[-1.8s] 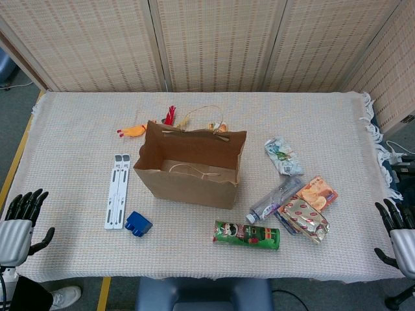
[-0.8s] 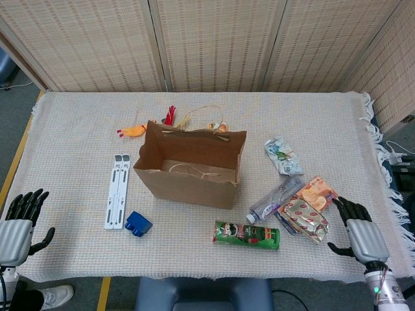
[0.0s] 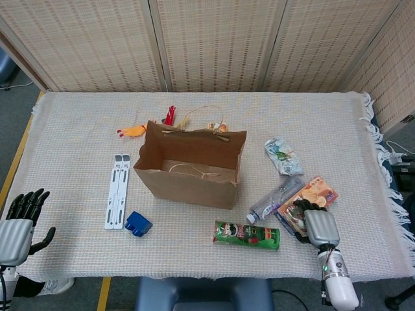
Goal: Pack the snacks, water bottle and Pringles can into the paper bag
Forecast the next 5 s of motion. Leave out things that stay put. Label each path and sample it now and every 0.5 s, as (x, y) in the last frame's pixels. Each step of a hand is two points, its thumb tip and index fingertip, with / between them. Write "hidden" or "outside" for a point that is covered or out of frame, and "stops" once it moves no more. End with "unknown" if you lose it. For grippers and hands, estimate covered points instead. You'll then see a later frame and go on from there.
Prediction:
gold foil snack packet: (306, 222) (307, 217) (289, 154) (217, 132) (213, 158) (211, 176) hidden hidden hidden hidden hidden
right robot hand: (296, 233)/(294, 203) (298, 217)/(301, 193) (278, 157)/(285, 125) (211, 138)/(213, 104) (208, 142)/(210, 96) (238, 153)/(242, 100) (318, 184)/(318, 135) (348, 222)/(327, 181) (333, 212)/(316, 173) (324, 212)/(307, 176) (326, 206)/(314, 176)

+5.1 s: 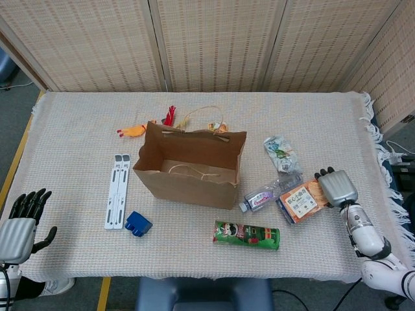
orange and blue cookie box: (308, 200) (324, 169) (289, 136) (241, 126) (226, 135) (204, 159) (197, 157) (195, 178) stops
clear water bottle: (272, 192) (273, 194) (273, 194) (273, 194) (273, 194) (273, 194) (273, 194) (273, 194) (273, 194) (275, 194) (287, 186)
right robot hand: (327, 205)/(316, 176) (344, 181)/(338, 144) (341, 119)/(311, 102) (292, 93)/(252, 91) (240, 115)/(211, 117) (246, 130)/(196, 102) (284, 131)/(249, 102) (309, 182)/(296, 136) (295, 212)/(278, 176) (272, 210)/(258, 183) (280, 197)/(270, 173)

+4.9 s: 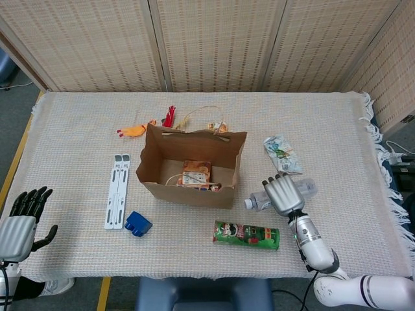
clear water bottle: (282, 196) (306, 149) (270, 119) (226, 132) (193, 159) (176, 156) stops
right robot hand: (276, 205)/(264, 183) (297, 164)/(295, 133) (263, 135)/(237, 121) (227, 156)/(191, 143) (233, 146)/(178, 138) (256, 139)/(222, 112) (306, 170)/(318, 121) (296, 175)/(308, 133) (282, 177)/(293, 140) (272, 169)/(279, 143) (273, 152)/(277, 135)

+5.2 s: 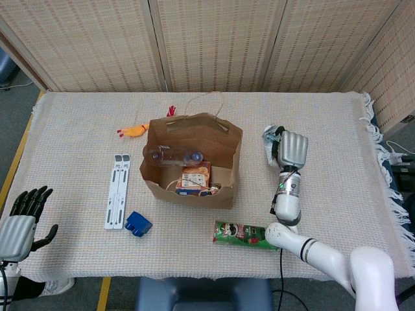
clear water bottle: (176, 156) (176, 156) (176, 156) (179, 156) (190, 155) (207, 153) (211, 153) stops
pale blue snack pouch: (278, 146) (294, 114) (230, 119) (204, 147) (210, 157) (217, 173) (219, 177) (219, 177) (219, 177) (219, 176) hidden
green Pringles can: (246, 235) (246, 235) (246, 235) (246, 235) (246, 235) (246, 235) (246, 235) (246, 235) (245, 233) (241, 213) (215, 178)
right robot hand: (274, 144)/(278, 128) (294, 109)/(296, 93) (232, 117)/(229, 99) (207, 147)/(202, 119) (232, 163)/(227, 115) (284, 185)/(278, 137) (283, 231)/(265, 187) (267, 252)/(243, 213) (256, 250)/(240, 218) (250, 229)/(240, 199) (222, 198)/(215, 162)

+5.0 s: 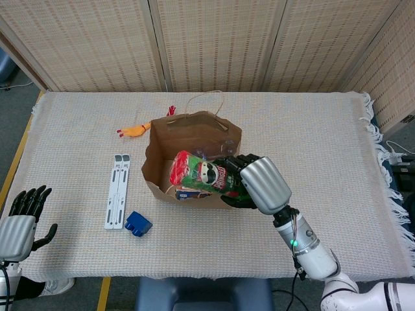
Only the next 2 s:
orange and blue cookie box: (193, 181) (193, 181) (193, 181) (191, 190) (191, 190)
green Pringles can: (215, 178) (190, 145) (204, 159) (189, 170) (189, 170)
right robot hand: (222, 198)/(215, 162) (196, 166)/(193, 131) (214, 167)/(207, 110) (272, 185)/(272, 134) (334, 228)/(332, 183)

